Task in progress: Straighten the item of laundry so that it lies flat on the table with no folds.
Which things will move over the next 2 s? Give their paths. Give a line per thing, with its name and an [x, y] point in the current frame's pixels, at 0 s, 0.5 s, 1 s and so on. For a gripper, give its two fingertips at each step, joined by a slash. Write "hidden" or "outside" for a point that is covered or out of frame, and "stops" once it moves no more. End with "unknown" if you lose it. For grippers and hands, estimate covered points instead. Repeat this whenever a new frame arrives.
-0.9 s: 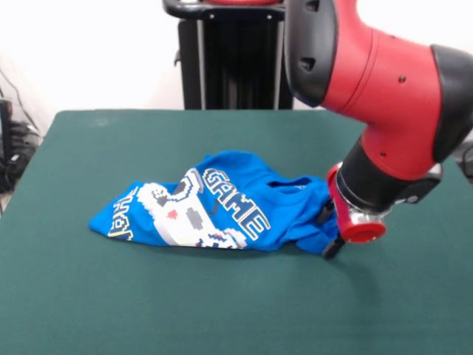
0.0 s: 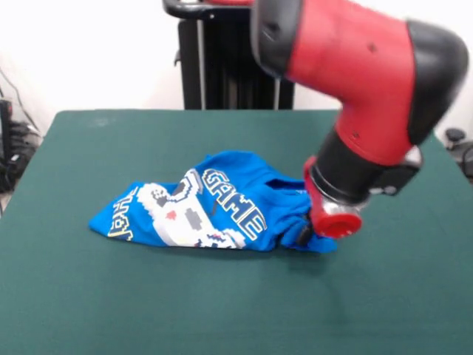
blue printed T-shirt: [216, 208] [206, 206] [211, 223] [224, 235] [229, 238]
gripper: [300, 241]/[300, 241] [253, 213]/[253, 213] [281, 248]/[281, 248] [328, 274]/[328, 274] [359, 276]/[359, 276]

